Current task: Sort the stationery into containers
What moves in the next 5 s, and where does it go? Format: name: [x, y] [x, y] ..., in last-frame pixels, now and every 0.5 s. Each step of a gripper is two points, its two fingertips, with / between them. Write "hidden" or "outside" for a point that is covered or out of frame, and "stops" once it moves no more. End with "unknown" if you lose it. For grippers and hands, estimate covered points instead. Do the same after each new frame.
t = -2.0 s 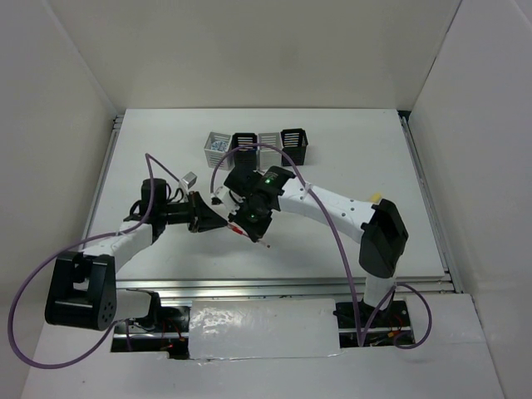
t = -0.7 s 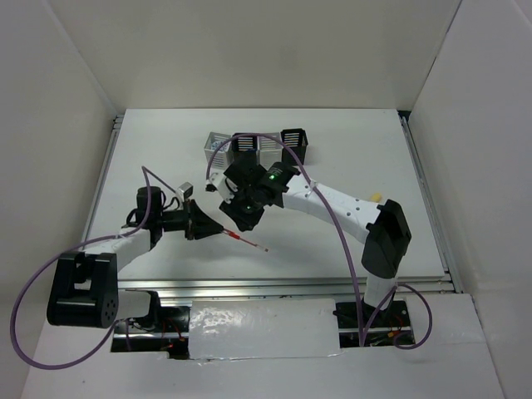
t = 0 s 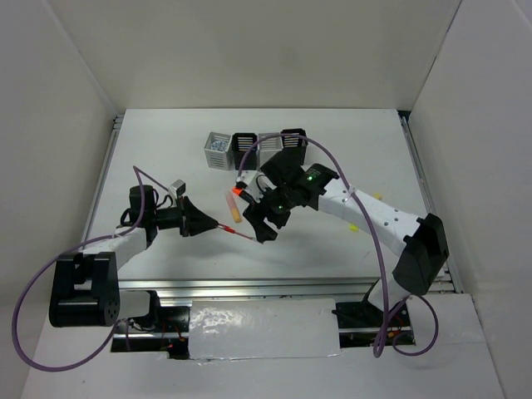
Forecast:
red pen: [238, 234] [238, 233] [238, 233] [239, 234] [239, 236] [239, 234] [239, 232] [238, 228] [236, 224] [237, 211] [231, 156]
robot's left gripper: [217, 224]/[218, 222] [217, 224]/[217, 222] [217, 223]/[217, 222] [218, 225]/[219, 223] [220, 226]/[220, 225] [220, 224]/[221, 223] [220, 222]/[220, 221] [220, 219]/[220, 218] [218, 212]/[218, 211] [219, 198]/[219, 197] [212, 137]/[214, 137]
robot's right gripper: [258, 240]/[268, 221] [256, 253]/[262, 234] [257, 246]/[258, 242] [257, 245]/[258, 244] [258, 248]/[259, 247] [258, 246]/[258, 245] [257, 244]/[257, 243] [256, 243]/[256, 242] [253, 239]/[254, 238] [247, 229]/[250, 223] [271, 222]/[280, 210]

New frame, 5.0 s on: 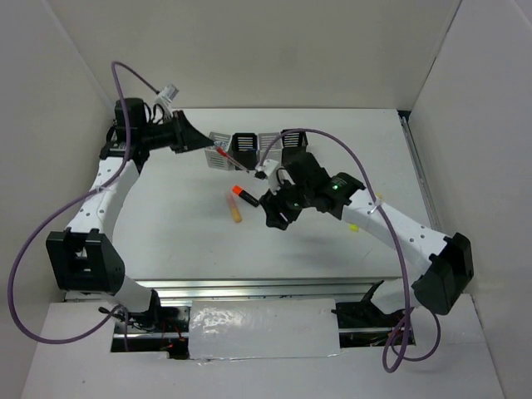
red pen: [230, 159] [241, 134] hidden [245, 153] stops
pastel orange highlighter: [233, 207] [233, 207] [233, 207] [233, 207] [233, 207] [233, 207] [231, 211] [229, 217] [242, 214] [246, 220] [249, 224]
robot's left gripper: [213, 142]/[214, 142] [237, 110]/[239, 112] [240, 128]/[243, 130] [243, 132]/[250, 138] [230, 172]/[233, 178] [223, 202]/[234, 206] [222, 209]/[237, 210] [228, 217]/[234, 217] [241, 215]/[246, 214] [243, 222]/[248, 220] [250, 226]/[255, 224]
robot's right gripper: [267, 223]/[276, 210] [302, 208]/[314, 200] [305, 205]/[318, 198] [306, 205]/[318, 198] [306, 205]/[318, 199] [306, 205]/[318, 199] [307, 205]/[319, 198] [308, 210]/[320, 200] [293, 216]/[298, 194] [259, 254]/[251, 237] [248, 245]/[239, 229]

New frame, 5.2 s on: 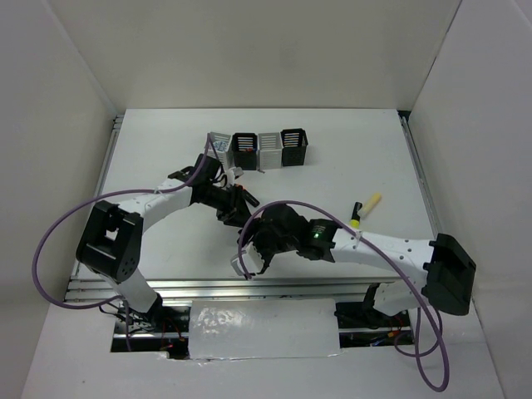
pastel orange highlighter: hidden hidden hidden hidden hidden [280, 116] [291, 118] [294, 130] [288, 145] stops
robot's left gripper: [251, 227]/[255, 225] [252, 226]/[257, 223] [253, 225]/[257, 222] [226, 198]/[239, 186] [166, 161]/[180, 151] [168, 166]/[179, 160] [173, 169]/[184, 163] [174, 172]/[185, 165] [175, 174]/[185, 166] [178, 176]/[192, 172] [178, 177]/[192, 174]
robot's right gripper: [247, 248]/[238, 233] [248, 245]/[240, 234] [247, 233]/[244, 228] [253, 228]/[251, 223] [274, 129]/[279, 125] [273, 104]/[277, 104] [290, 100]/[295, 100] [293, 115]/[298, 115] [290, 120]/[303, 120] [347, 133]/[359, 136] [374, 185]/[384, 193]

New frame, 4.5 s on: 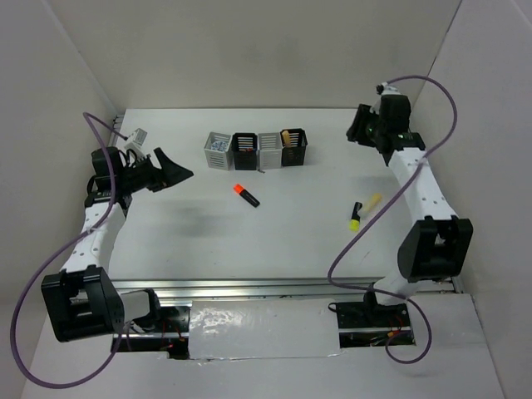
pastel yellow highlighter: [370, 205] [370, 205] [370, 206] [372, 207] [368, 176] [323, 125] [295, 127] [297, 134] [293, 148] hidden hidden
robot's left gripper: [178, 176]/[192, 172] [178, 177]/[192, 174] [178, 178]/[193, 175] [178, 180]/[193, 177] [178, 182]/[193, 179] [179, 177]/[194, 176] [176, 177]/[191, 176] [176, 177]/[191, 176] [176, 178]/[191, 177] [173, 176]/[187, 176] [169, 180]/[183, 180]
robot's right gripper: [347, 133]/[360, 136] [374, 185]/[384, 193] [372, 200]/[384, 208] [376, 200]/[382, 205] [377, 172]/[383, 175] [319, 92]/[326, 91] [289, 107]/[294, 107] [291, 110]/[297, 109] [290, 120]/[298, 119] [235, 178]/[239, 173] [242, 199]/[249, 191]

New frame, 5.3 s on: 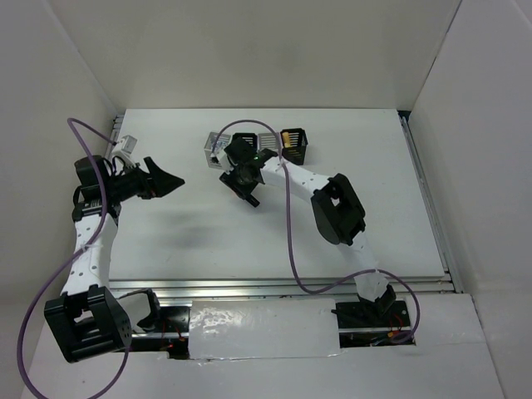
black highlighter with orange cap: [246, 195] [247, 197] [243, 202] [242, 201] [243, 200] [244, 205] [251, 223] [254, 232] [252, 225] [291, 108] [273, 107]
robot's right gripper: [240, 196]/[247, 188] [243, 198]/[249, 190] [253, 211]/[254, 208] [245, 213]/[249, 197] [243, 211]/[245, 194] [241, 210]/[240, 199] [250, 225]/[249, 219] [254, 241]/[251, 231] [251, 235]/[250, 228] [286, 103]/[293, 100] [268, 107]/[275, 106]

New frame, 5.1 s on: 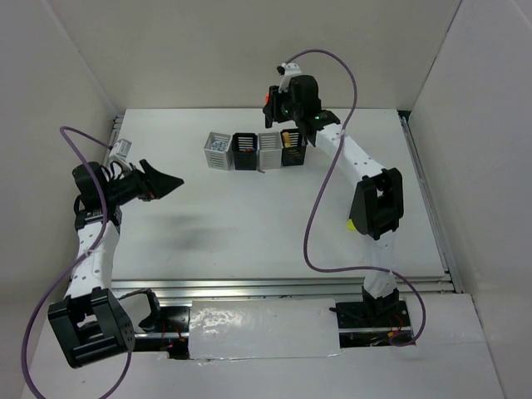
black highlighter with orange cap: [269, 111] [267, 124] [269, 146] [269, 152] stops
black highlighter with yellow cap: [353, 216] [353, 216] [353, 216] [353, 216] [353, 216] [353, 215] [346, 206] [343, 202] [343, 202] [343, 202] [320, 202]
robot's left gripper: [171, 180]/[182, 179] [172, 180]/[183, 178] [173, 179]/[185, 178] [187, 178]/[201, 183] [186, 176]/[203, 183] [188, 178]/[204, 184] [229, 184]/[232, 211] [248, 198]/[246, 227] [243, 199]/[243, 229] [244, 203]/[243, 233] [248, 206]/[246, 235]
robot's right gripper: [265, 110]/[272, 108] [263, 124]/[269, 122] [262, 132]/[277, 128] [336, 168]/[353, 170] [350, 205]/[364, 211] [353, 213]/[359, 215] [327, 204]/[327, 204] [329, 193]/[337, 195] [340, 203]/[350, 202] [341, 198]/[348, 197] [340, 202]/[346, 202]

